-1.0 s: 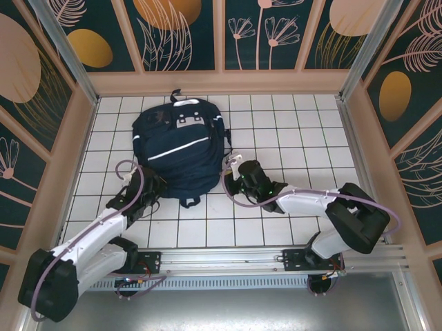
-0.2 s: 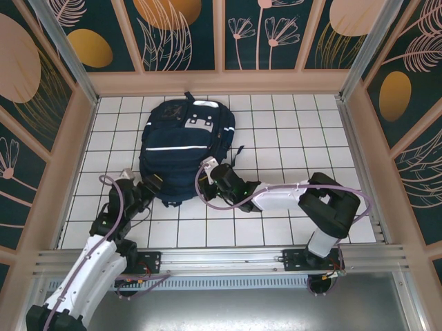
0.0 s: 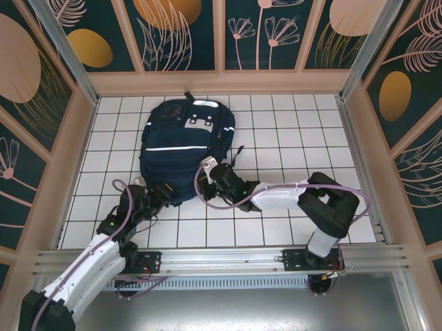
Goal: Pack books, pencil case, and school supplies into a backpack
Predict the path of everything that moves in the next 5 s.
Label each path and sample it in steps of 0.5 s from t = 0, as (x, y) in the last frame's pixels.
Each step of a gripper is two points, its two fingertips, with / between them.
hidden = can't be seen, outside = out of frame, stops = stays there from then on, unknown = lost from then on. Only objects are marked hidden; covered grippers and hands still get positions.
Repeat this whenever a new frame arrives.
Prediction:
navy blue backpack: (185, 150) (185, 150) (185, 150) (183, 151) (191, 150) (204, 148) (217, 148) (225, 150) (230, 150) stops
left gripper: (167, 185)/(172, 190) (182, 184)/(186, 190) (187, 180)/(191, 185) (173, 183)/(178, 189) (179, 182)/(183, 188) (198, 177)/(203, 184) (218, 174)/(222, 181) (230, 168)/(233, 177) (211, 149)/(216, 157) (110, 157)/(144, 136) (104, 160)/(139, 146)
right gripper: (200, 186)/(200, 180) (200, 187)/(200, 181) (200, 187)/(200, 181) (213, 176)/(214, 170) (229, 166)/(230, 161) (247, 157)/(248, 152) (261, 152)/(263, 147) (271, 147)/(274, 141) (280, 141)/(285, 134) (291, 137)/(330, 146) (297, 146)/(333, 153)

